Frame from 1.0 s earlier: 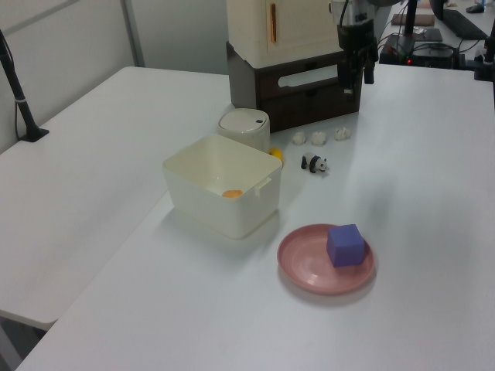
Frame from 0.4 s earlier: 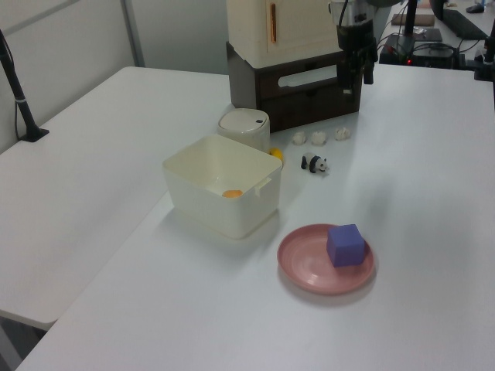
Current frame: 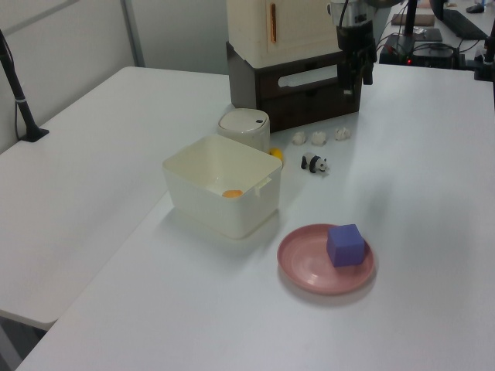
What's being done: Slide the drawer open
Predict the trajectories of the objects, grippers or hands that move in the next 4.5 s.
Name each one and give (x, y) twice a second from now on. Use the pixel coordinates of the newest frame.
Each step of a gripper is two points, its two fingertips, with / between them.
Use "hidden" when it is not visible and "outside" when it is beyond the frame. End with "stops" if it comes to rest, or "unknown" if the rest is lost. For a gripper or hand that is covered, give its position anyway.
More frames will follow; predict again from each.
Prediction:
gripper: (367, 84)/(351, 101) (359, 88)/(346, 104) (349, 92)/(339, 104) (344, 63)/(347, 76) (324, 71)/(327, 85) (320, 75)/(322, 85) (320, 78)/(321, 85) (327, 86)/(331, 92) (339, 92)/(345, 98) (351, 78)/(339, 92)

